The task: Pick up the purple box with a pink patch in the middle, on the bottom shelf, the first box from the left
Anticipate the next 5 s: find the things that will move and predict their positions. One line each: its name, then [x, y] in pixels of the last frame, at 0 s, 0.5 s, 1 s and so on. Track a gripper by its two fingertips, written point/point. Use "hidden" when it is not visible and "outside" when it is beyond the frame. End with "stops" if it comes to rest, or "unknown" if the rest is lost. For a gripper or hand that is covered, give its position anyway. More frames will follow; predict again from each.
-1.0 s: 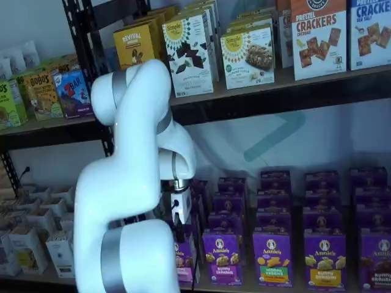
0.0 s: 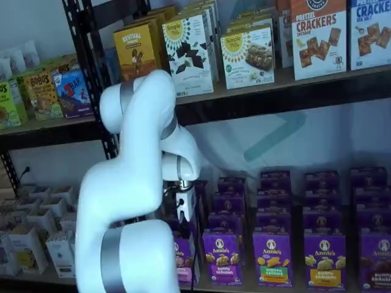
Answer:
gripper: [186, 236]/[192, 218] [183, 241]/[189, 224] [182, 247]/[188, 230] [182, 252]/[189, 234] [182, 254]/[189, 237] [182, 252]/[189, 235] [183, 252]/[189, 235] [184, 250]/[189, 237] [183, 251]/[187, 238] [182, 250]/[186, 240] [183, 249]/[186, 241]

